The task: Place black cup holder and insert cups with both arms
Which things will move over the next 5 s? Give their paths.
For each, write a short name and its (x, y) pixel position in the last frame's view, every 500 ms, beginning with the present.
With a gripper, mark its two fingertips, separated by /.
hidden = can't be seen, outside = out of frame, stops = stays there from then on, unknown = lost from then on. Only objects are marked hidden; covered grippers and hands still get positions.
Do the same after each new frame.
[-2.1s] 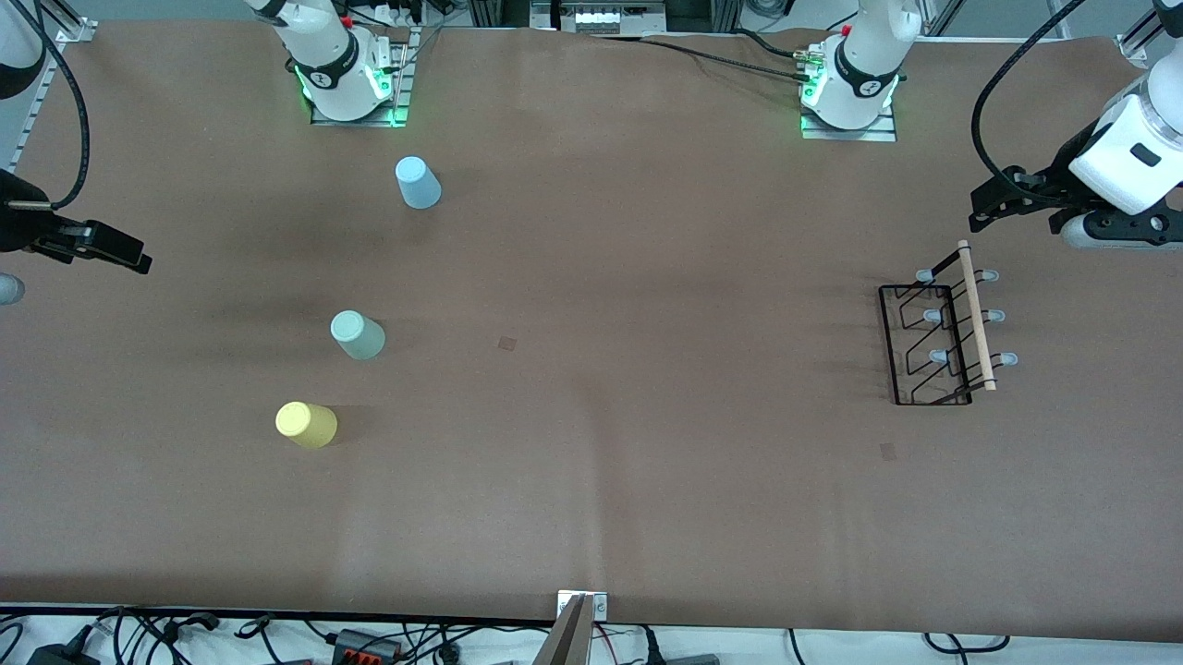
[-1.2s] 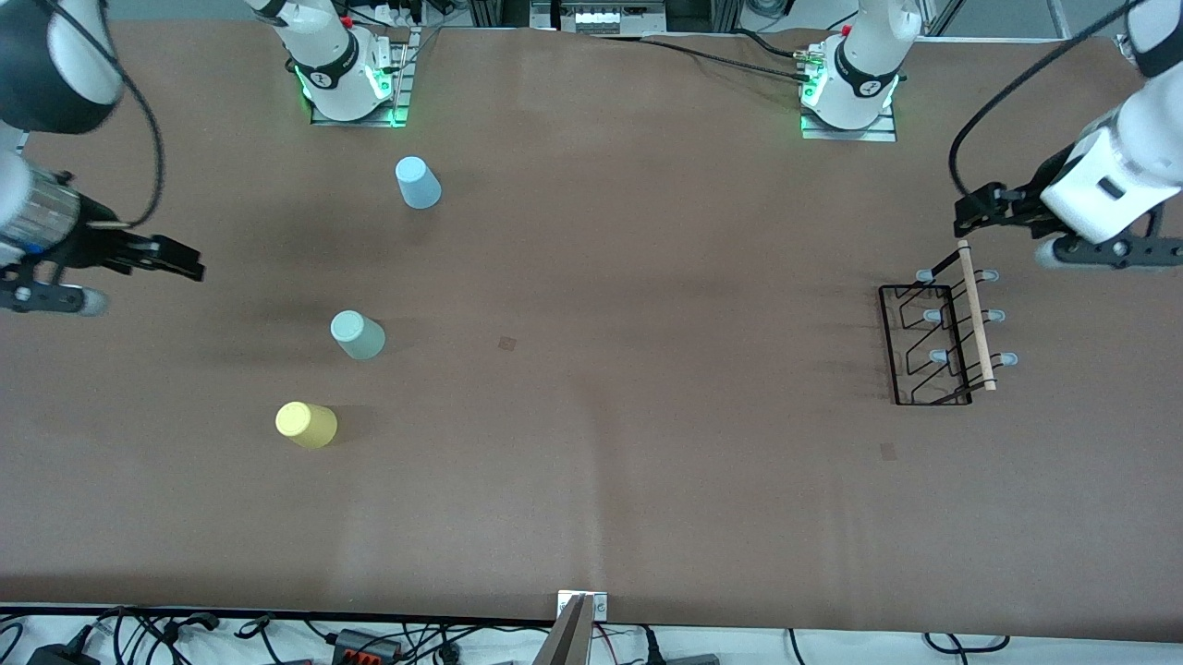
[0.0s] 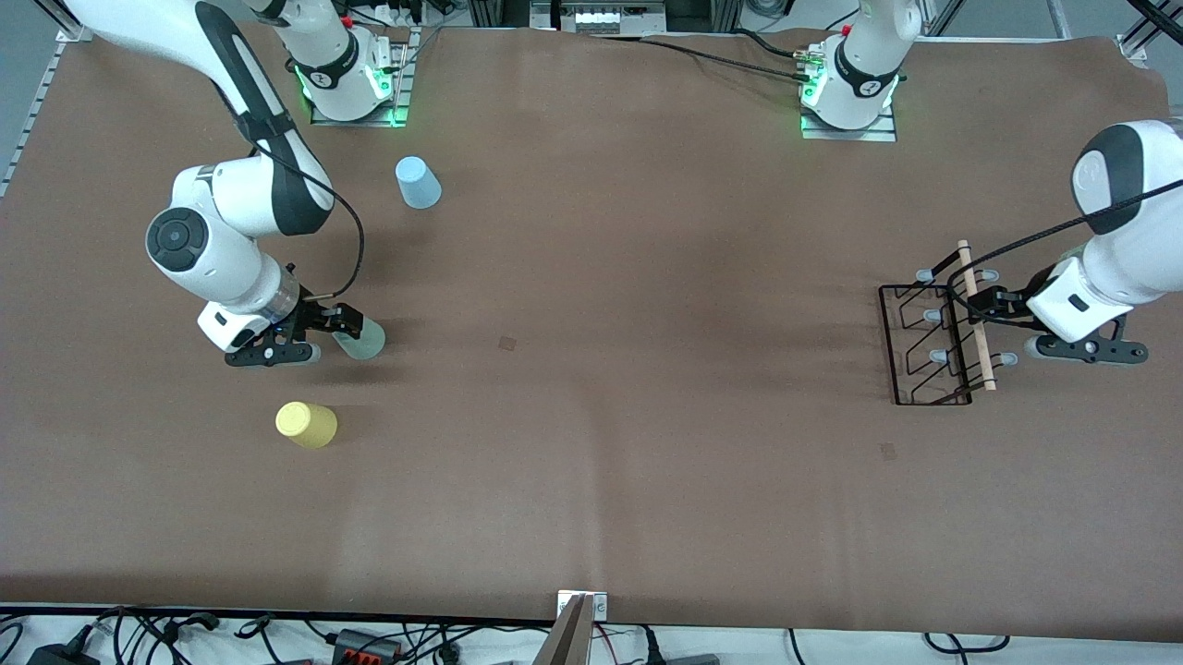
black wire cup holder with wooden handle: (941, 332) (941, 332) (941, 332) (944, 334) (848, 315) (704, 296) (651, 286) (609, 277) (595, 279) stops
mint green cup: (357, 334) (357, 334) (357, 334) (357, 334) (357, 334) (357, 334) (355, 336) (353, 338) (348, 334) (337, 322) (394, 287)
robot's left gripper: (972, 318)/(1032, 323) (953, 310)/(1007, 314) (961, 308)/(980, 309) (968, 308)/(978, 308) (882, 285)/(892, 288) (705, 254)/(715, 255) (592, 237)/(602, 237) (584, 244)/(593, 245) (571, 250)/(612, 254) (631, 246)/(691, 253) (816, 256)/(885, 276)
robot's right gripper: (304, 339)/(355, 335) (316, 329)/(365, 327) (327, 321)/(374, 320) (327, 322)/(374, 321) (327, 325)/(375, 324) (327, 329)/(375, 328) (337, 331)/(369, 330) (331, 332)/(364, 331) (324, 329)/(358, 328) (314, 317)/(349, 317) (358, 273)/(396, 279)

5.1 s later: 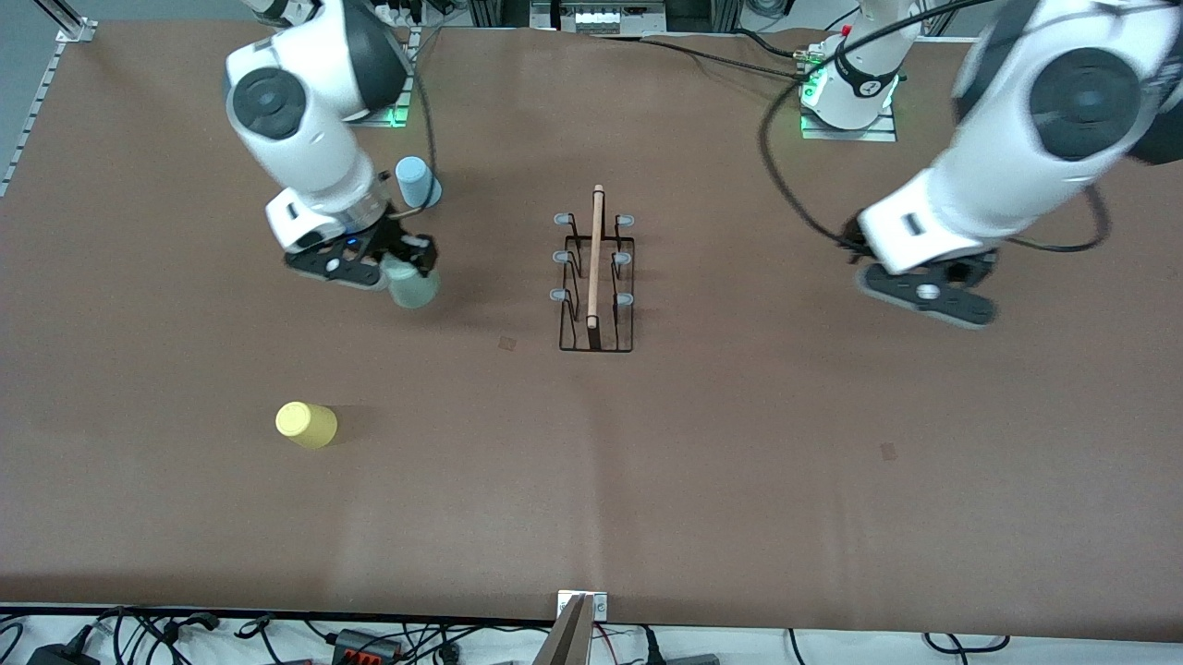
mint green cup: (408, 279) (519, 258) (551, 248) (560, 230) (564, 220) (564, 222) (566, 228) stops
robot's left gripper: (856, 257)/(926, 280) (947, 244)/(1020, 261) (951, 239)/(1028, 257) (964, 231)/(1040, 247) stops
robot's right gripper: (384, 265)/(421, 273) (502, 239)/(538, 252) (535, 230)/(568, 245) (545, 210)/(578, 224) (540, 198)/(574, 212) (543, 204)/(576, 218) (542, 204)/(577, 219) (517, 215)/(566, 234) (375, 288)/(432, 295) (260, 355)/(318, 346) (241, 411)/(296, 394)

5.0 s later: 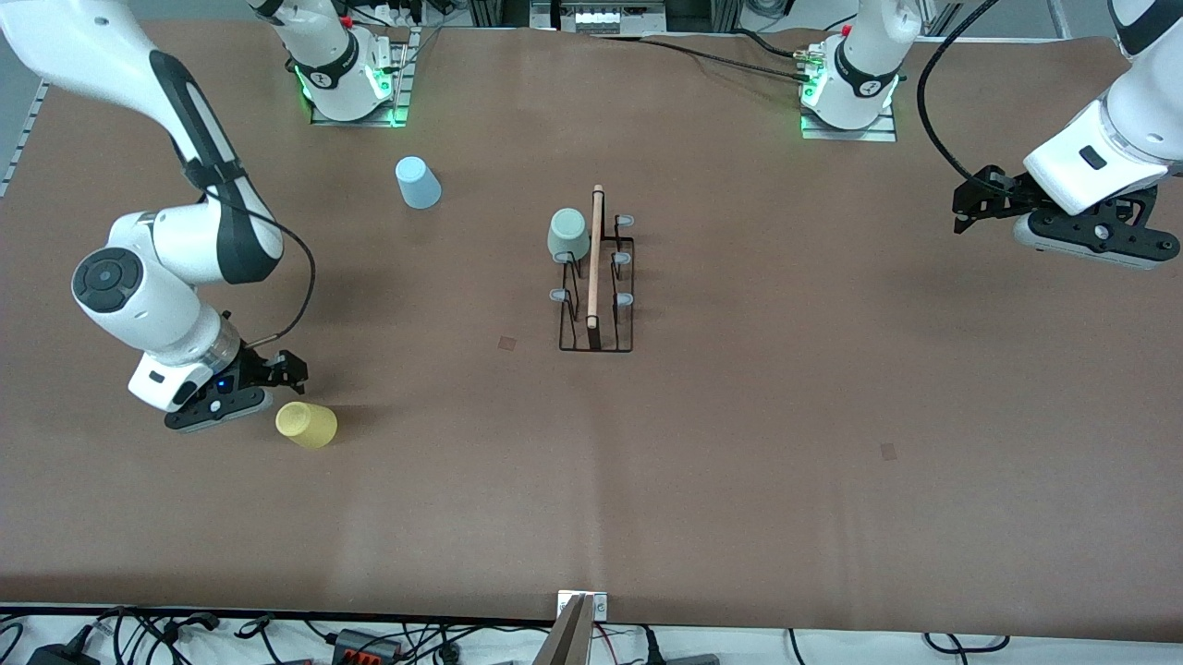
yellow cup: (307, 425) (307, 425) (307, 425) (307, 425) (307, 427) (323, 418) (427, 356) (517, 302) (544, 291) (554, 297) (560, 299)
robot's right gripper: (242, 408)/(297, 392) (254, 424)/(306, 407) (269, 431)/(320, 414) (275, 431)/(325, 415) (285, 432)/(320, 420) (295, 424)/(333, 413) (395, 349)/(435, 351) (507, 282)/(545, 291) (523, 277)/(560, 286) (531, 289)/(568, 298) (533, 288)/(574, 298)

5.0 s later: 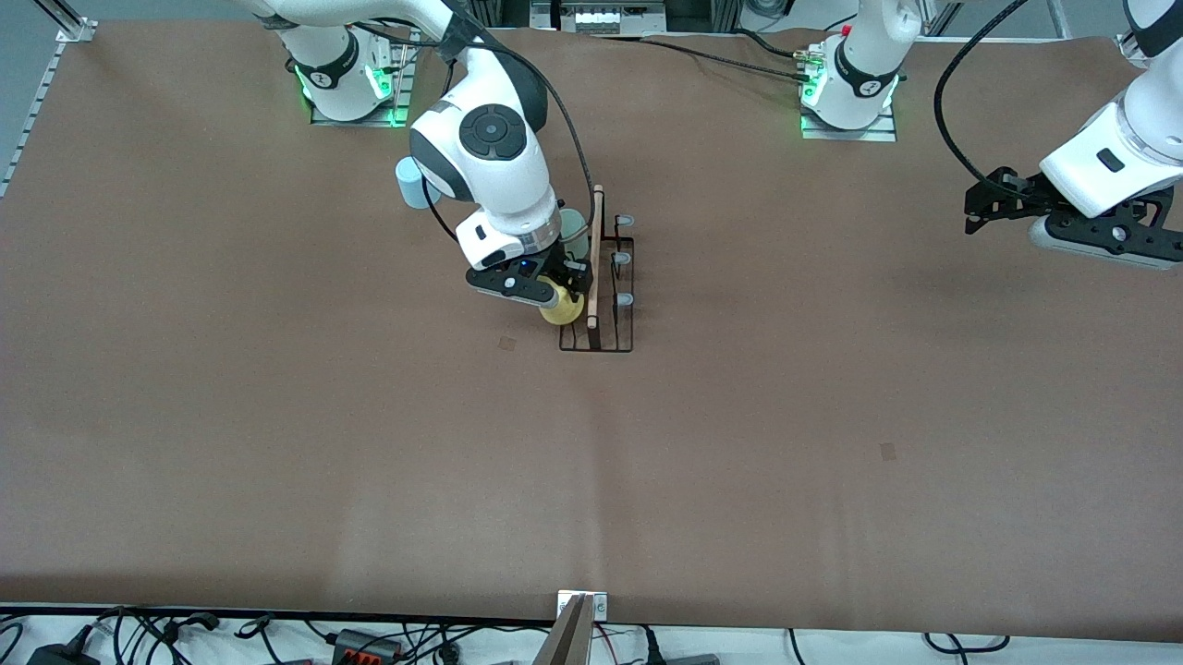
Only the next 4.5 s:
robot's left gripper: (971, 228)/(1046, 242) (971, 228)/(1046, 242) (971, 228)/(1046, 242) (971, 228)/(1047, 242) (971, 228)/(1047, 242) (992, 231)/(1068, 241) (1008, 232)/(1084, 239) stops
robot's right gripper: (532, 288)/(574, 298) (485, 307)/(539, 320) (289, 293)/(352, 304) (72, 271)/(133, 289) (44, 244)/(113, 263) (46, 249)/(119, 258) (44, 239)/(117, 248) (42, 239)/(115, 246) (42, 245)/(116, 252) (55, 247)/(129, 253)

